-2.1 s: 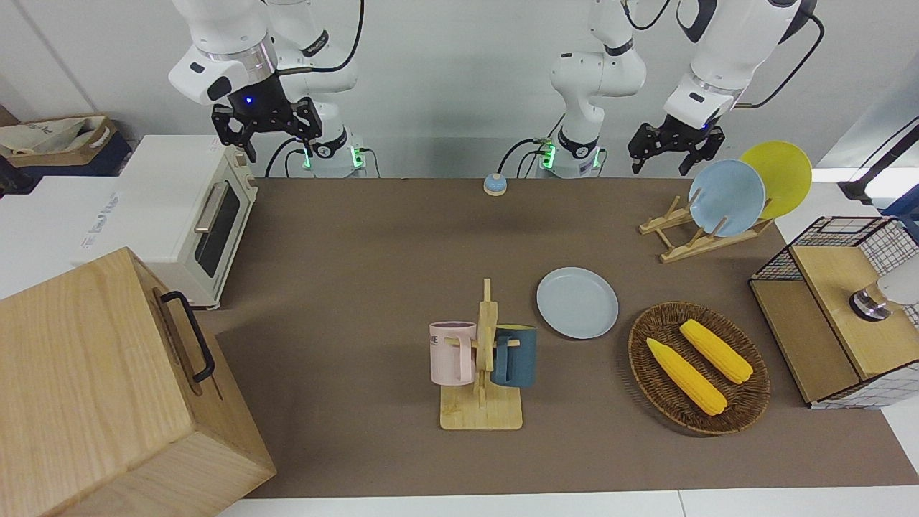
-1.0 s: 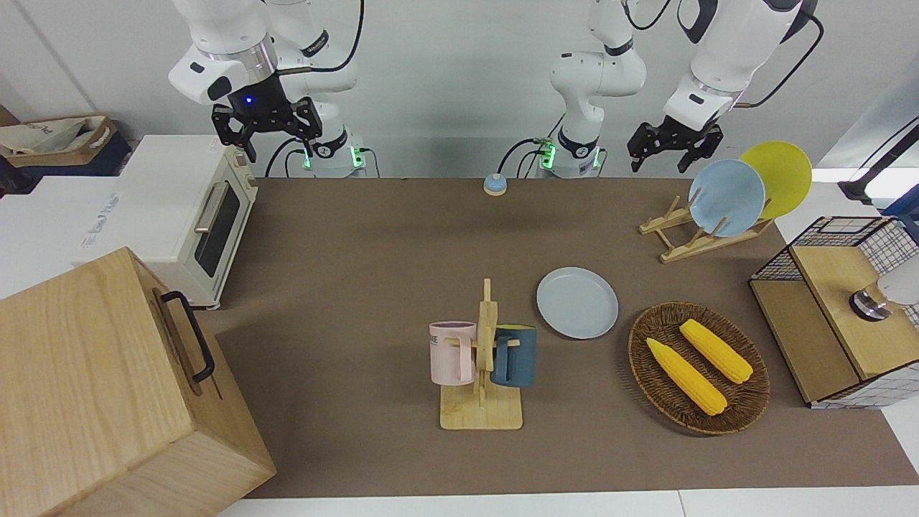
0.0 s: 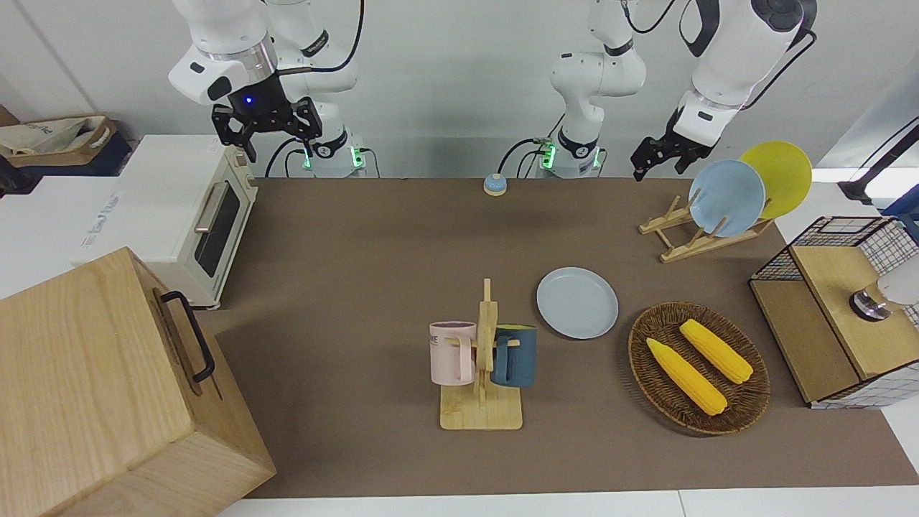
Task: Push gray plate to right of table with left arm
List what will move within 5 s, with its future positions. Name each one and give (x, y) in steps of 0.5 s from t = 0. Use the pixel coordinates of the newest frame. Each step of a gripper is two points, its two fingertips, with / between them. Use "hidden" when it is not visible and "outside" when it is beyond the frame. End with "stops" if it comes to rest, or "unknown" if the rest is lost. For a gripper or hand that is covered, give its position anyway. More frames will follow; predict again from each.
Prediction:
gray plate: (577, 303) (577, 303) (577, 303) (577, 303) (577, 303) (577, 303) (577, 303) (577, 303) (576, 303) (569, 301) (552, 297)
robot's left gripper: (638, 178)/(676, 170) (635, 195)/(669, 184) (627, 216)/(657, 203) (618, 234)/(646, 219) (601, 255)/(626, 239) (586, 271)/(610, 254) (578, 281)/(601, 265) (577, 283)/(600, 267) (585, 280)/(590, 277) (587, 280)/(589, 279) (573, 278)/(575, 278)

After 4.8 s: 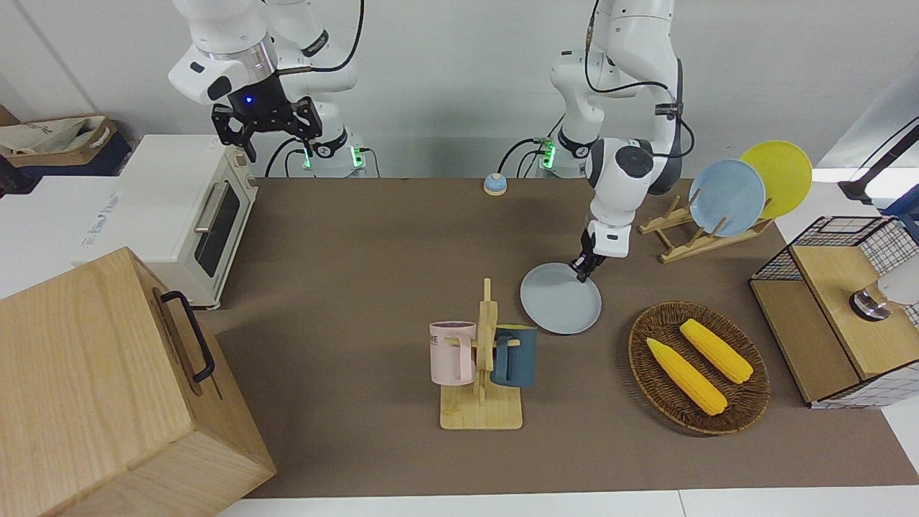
gray plate: (560, 299) (540, 295) (507, 290) (471, 287) (434, 284) (400, 281) (377, 278) (362, 277) stops
robot's left gripper: (581, 280)/(582, 279) (561, 276)/(562, 276) (531, 270)/(532, 269) (498, 266)/(499, 266) (458, 265)/(459, 264) (423, 260)/(424, 260) (400, 257)/(401, 256) (387, 258)/(389, 257) (378, 264)/(395, 253) (381, 266)/(407, 247) (408, 271)/(437, 251)

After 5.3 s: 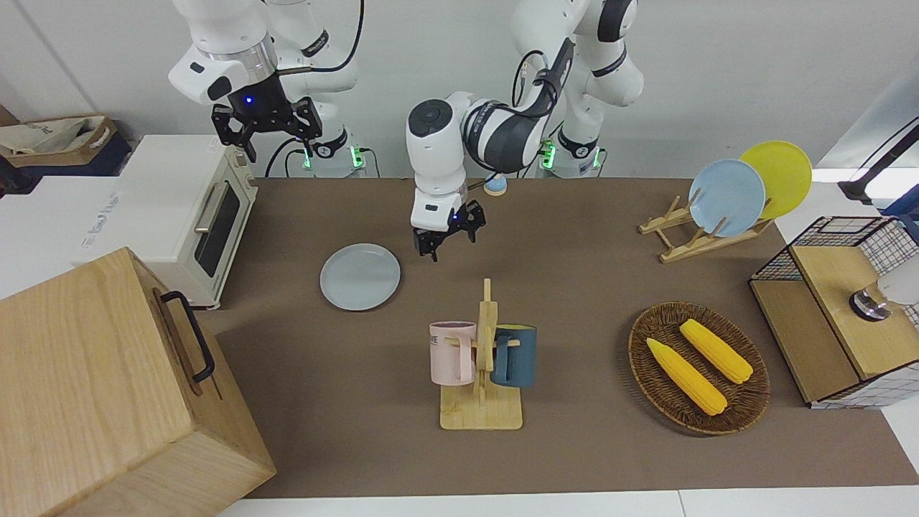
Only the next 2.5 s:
robot's left gripper: (436, 259)/(471, 242) (491, 221)/(533, 210) (565, 200)/(610, 192) (634, 193)/(681, 189) (658, 185)/(703, 182) (644, 190)/(687, 189)

